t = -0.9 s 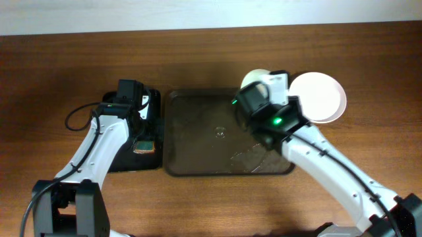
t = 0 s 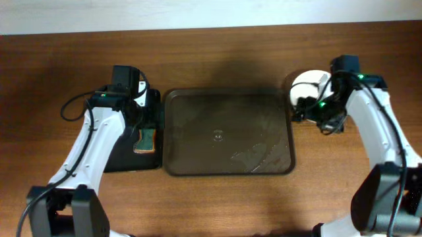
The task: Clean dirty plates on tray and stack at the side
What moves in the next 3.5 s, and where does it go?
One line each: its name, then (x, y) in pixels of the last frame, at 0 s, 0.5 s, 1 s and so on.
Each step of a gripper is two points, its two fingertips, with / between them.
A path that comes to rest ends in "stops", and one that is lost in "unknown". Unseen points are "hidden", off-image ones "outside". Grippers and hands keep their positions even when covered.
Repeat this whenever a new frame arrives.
robot's left gripper: (130, 123)/(162, 121) (111, 151)/(148, 150) stops
robot's right gripper: (289, 120)/(319, 127) (305, 146)/(343, 147) (309, 138)/(348, 137) (295, 144)/(330, 142) stops

